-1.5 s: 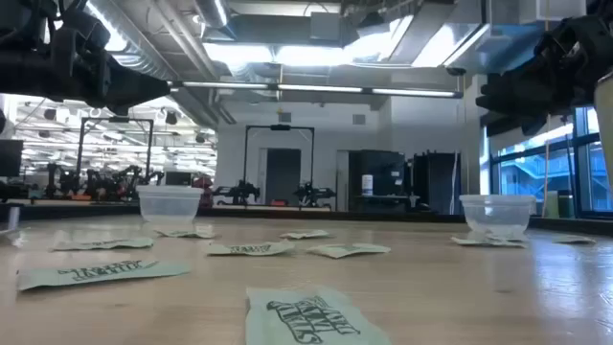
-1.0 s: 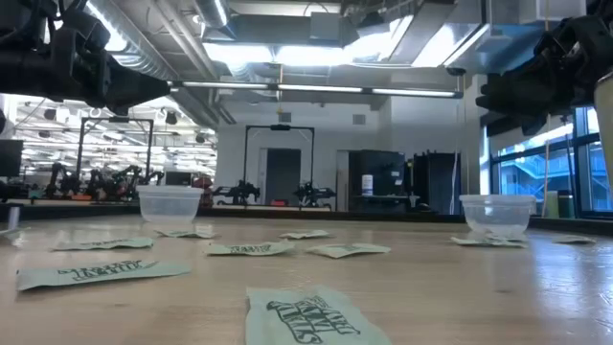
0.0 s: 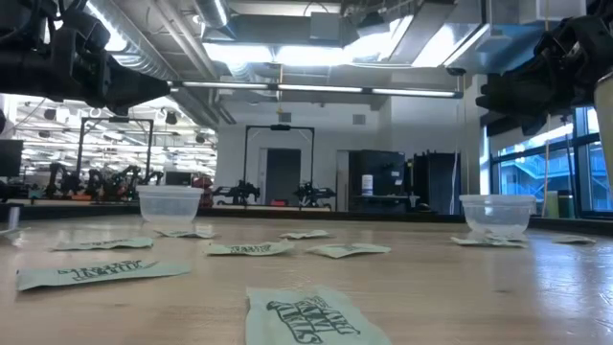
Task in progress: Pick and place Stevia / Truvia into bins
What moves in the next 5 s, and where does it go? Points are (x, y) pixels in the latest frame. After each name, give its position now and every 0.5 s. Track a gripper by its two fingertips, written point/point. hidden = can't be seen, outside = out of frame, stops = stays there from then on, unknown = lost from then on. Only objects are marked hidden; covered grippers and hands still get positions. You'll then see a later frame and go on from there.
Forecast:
robot's right gripper: (481, 92)/(476, 102) (481, 92)/(476, 102) (481, 92)/(476, 102) (481, 92)/(476, 102) (481, 92)/(476, 102) (481, 92)/(476, 102) (481, 92)/(476, 102) (481, 93)/(476, 101) (478, 80)/(474, 89) (478, 67)/(473, 77) (468, 78)/(467, 87)

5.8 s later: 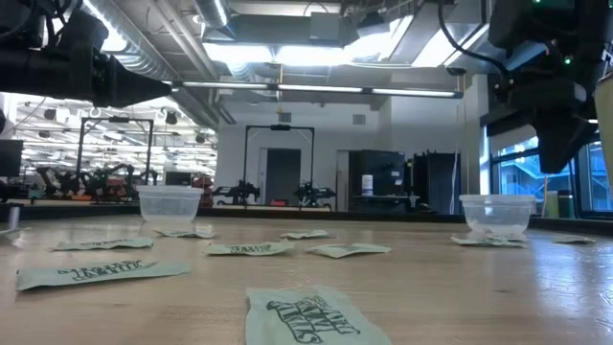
green stevia packet: (573, 240) (573, 240) (573, 240) (573, 240) (573, 240) (573, 240) (567, 233) (536, 200) (506, 167) (499, 175) (498, 194)
robot's right gripper: (550, 174)/(558, 173) (576, 201)/(585, 199) (572, 220)/(582, 219) (565, 220)/(573, 220) (588, 242)/(595, 240) (594, 246)/(597, 245) (593, 243)/(593, 243) (550, 177)/(550, 177) (513, 159)/(513, 159) (505, 174)/(505, 174) (505, 196)/(505, 196)

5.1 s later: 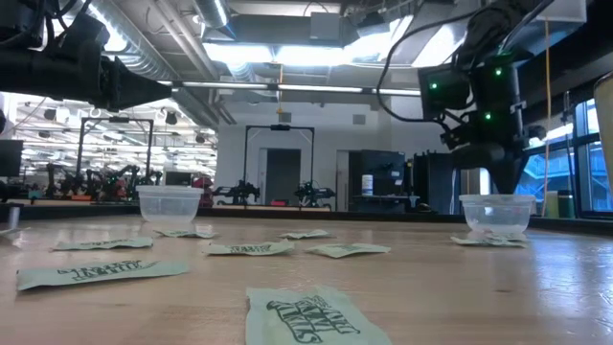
green stevia packet: (498, 197) (500, 215) (500, 223) stops
green stevia packet: (502, 237) (502, 237) (502, 237) (502, 237) (502, 237) (502, 237) (500, 234) (497, 233) (492, 211) (485, 176) (487, 176)
robot's right gripper: (507, 198)/(507, 198) (506, 200)/(511, 195) (470, 159)/(474, 158) (486, 185)/(482, 185) (490, 220)/(486, 217) (482, 223)/(481, 221) (491, 243)/(489, 238) (494, 243)/(494, 242) (466, 205)/(466, 205) (473, 156)/(473, 156) (481, 185)/(481, 185)

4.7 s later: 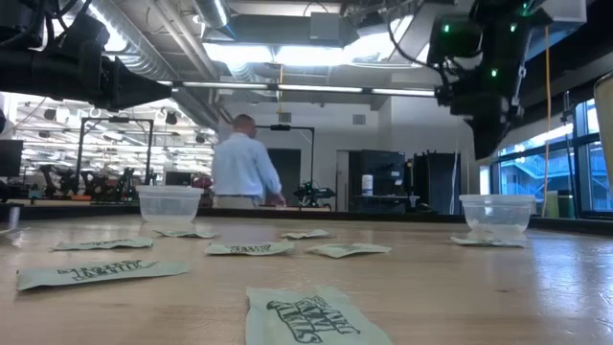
green stevia packet: (483, 162) (490, 185) (495, 206) (497, 222) (497, 225) hidden hidden hidden (497, 225) stops
green stevia packet: (488, 242) (488, 242) (488, 242) (488, 242) (488, 242) (488, 242) (484, 241) (474, 222) (472, 189) (482, 170) (489, 183)
robot's right gripper: (480, 165)/(480, 165) (491, 194)/(491, 194) (492, 196)/(494, 195) (460, 176)/(461, 178) (477, 156)/(466, 160) (495, 205)/(479, 205) (516, 254)/(499, 250) (502, 248)/(501, 248) (472, 164)/(472, 164) (497, 162)/(497, 162) (508, 193)/(508, 193)

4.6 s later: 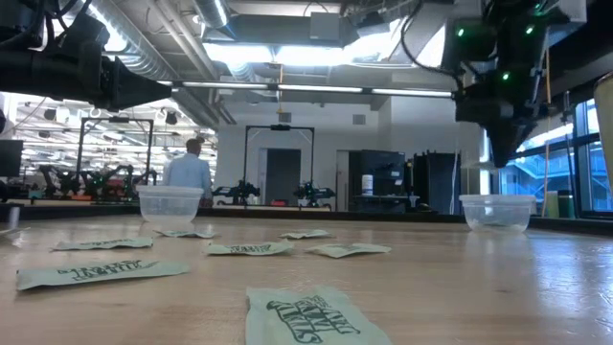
green stevia packet: (484, 166) (491, 187) (493, 201) (493, 211) stops
robot's left gripper: (170, 94)/(170, 93) (170, 94)/(170, 93) (170, 94)/(170, 93) (168, 70)/(164, 66) (165, 90)/(153, 83) (54, 157)/(32, 152) outside outside outside outside (117, 154)/(117, 154)
robot's right gripper: (500, 167)/(500, 167) (509, 194)/(509, 194) (507, 197)/(511, 194) (426, 130)/(433, 132) (403, 130)/(408, 134) (400, 123)/(404, 128) stops

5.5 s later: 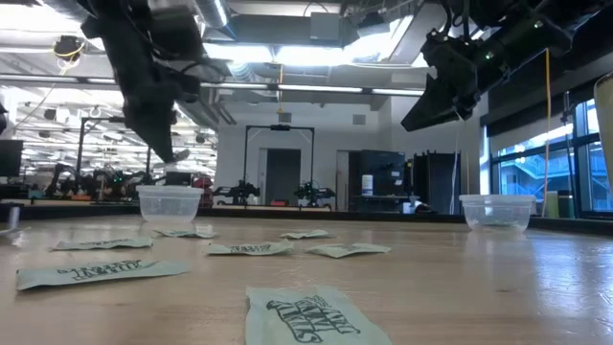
green stevia packet: (174, 158) (170, 181) (171, 203) (172, 211) stops
green stevia packet: (6, 232) (6, 232) (6, 232) (6, 232) (6, 232) (6, 232) (6, 232) (9, 234) (42, 208) (123, 157) (177, 139)
robot's left gripper: (169, 162)/(169, 162) (164, 184)/(165, 184) (164, 180)/(167, 181) (161, 144)/(154, 140) (91, 161)/(76, 158) (46, 190)/(27, 189) (45, 217)/(8, 217) (31, 244)/(0, 247) (23, 235)/(22, 235) (166, 141)/(166, 141) (190, 143)/(190, 143)

